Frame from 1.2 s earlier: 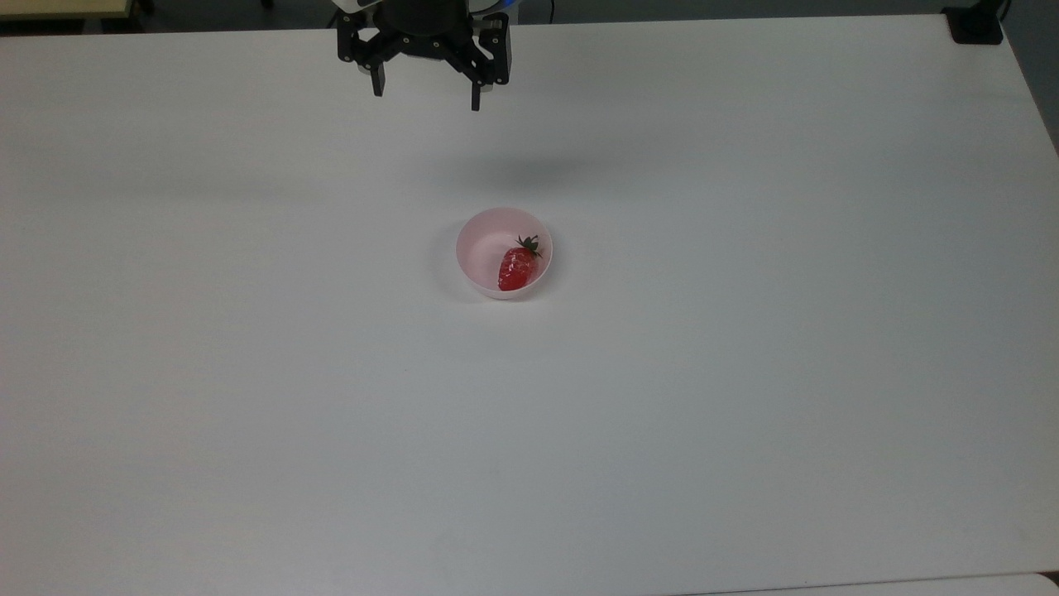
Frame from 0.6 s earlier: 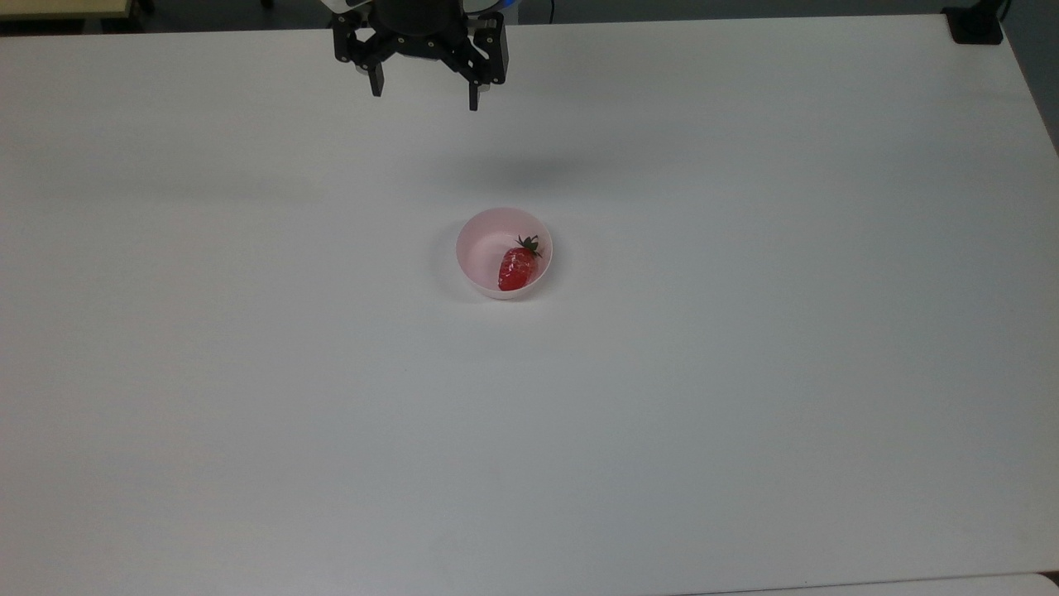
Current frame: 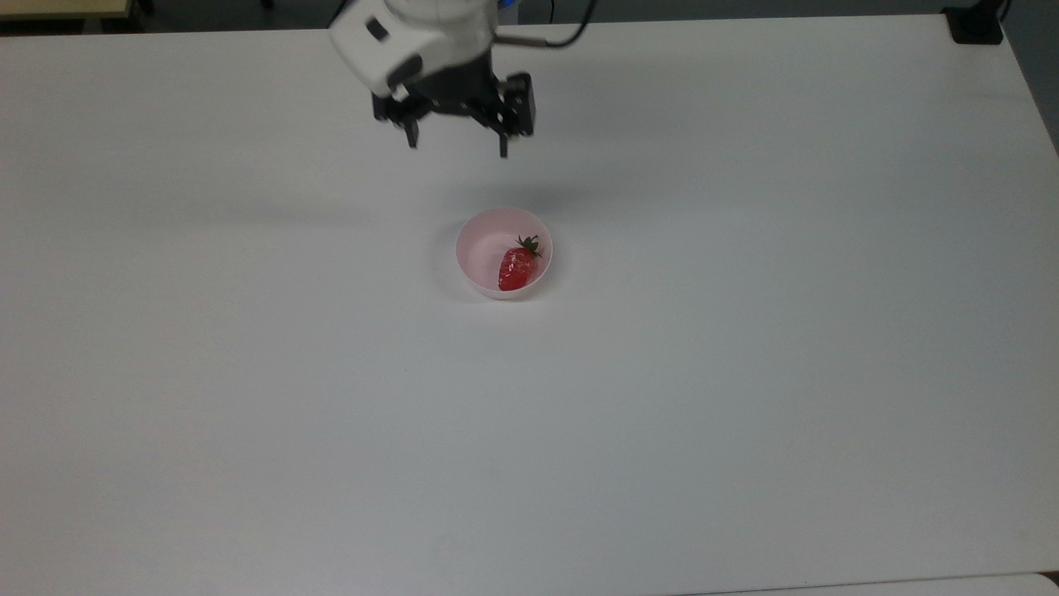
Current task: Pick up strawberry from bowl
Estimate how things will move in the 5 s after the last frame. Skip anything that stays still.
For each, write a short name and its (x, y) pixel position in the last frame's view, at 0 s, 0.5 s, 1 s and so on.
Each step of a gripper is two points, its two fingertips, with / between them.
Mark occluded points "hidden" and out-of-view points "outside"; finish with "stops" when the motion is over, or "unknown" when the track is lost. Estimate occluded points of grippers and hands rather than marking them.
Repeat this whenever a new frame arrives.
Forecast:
red strawberry: (520, 265) (520, 265) (516, 263) (510, 258) (512, 258) (514, 258) (515, 257) (514, 258) (509, 258) (502, 258) (494, 254)
gripper: (417, 141)/(499, 149) (483, 224)/(552, 236) (494, 250)/(552, 263) (494, 253)/(543, 264) (496, 253)/(546, 265) (499, 257)/(560, 270) (490, 235)/(552, 248) (473, 233)/(529, 244) (477, 243)/(529, 253) (489, 247)/(518, 252) (487, 244)/(518, 249)

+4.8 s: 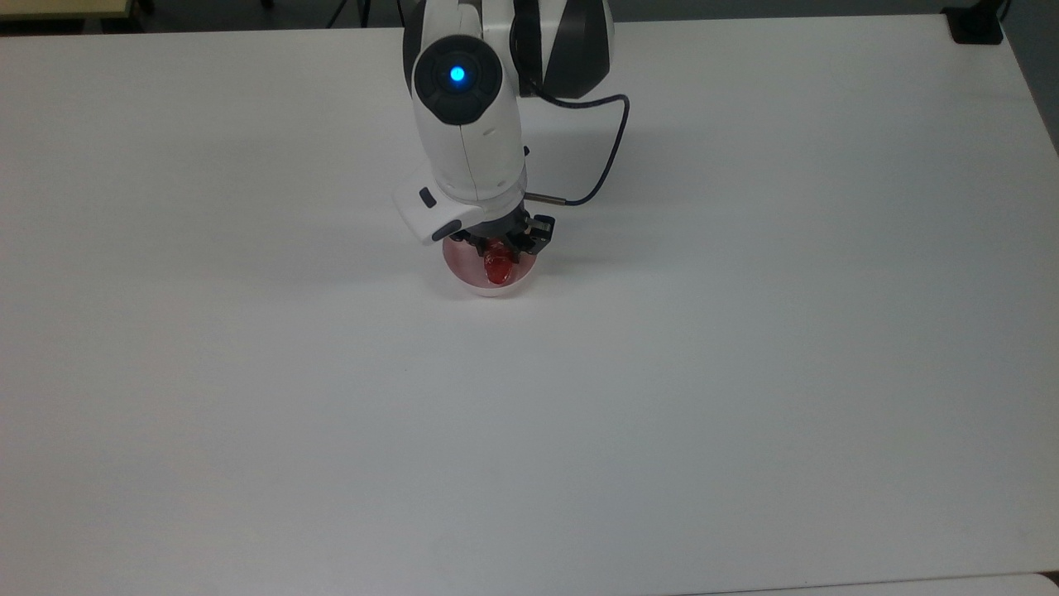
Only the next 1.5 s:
red strawberry: (500, 258) (447, 251) (339, 251) (288, 248)
gripper: (488, 249)/(518, 254) (435, 242)/(469, 248) (317, 259)/(355, 267) (321, 222)/(398, 231)

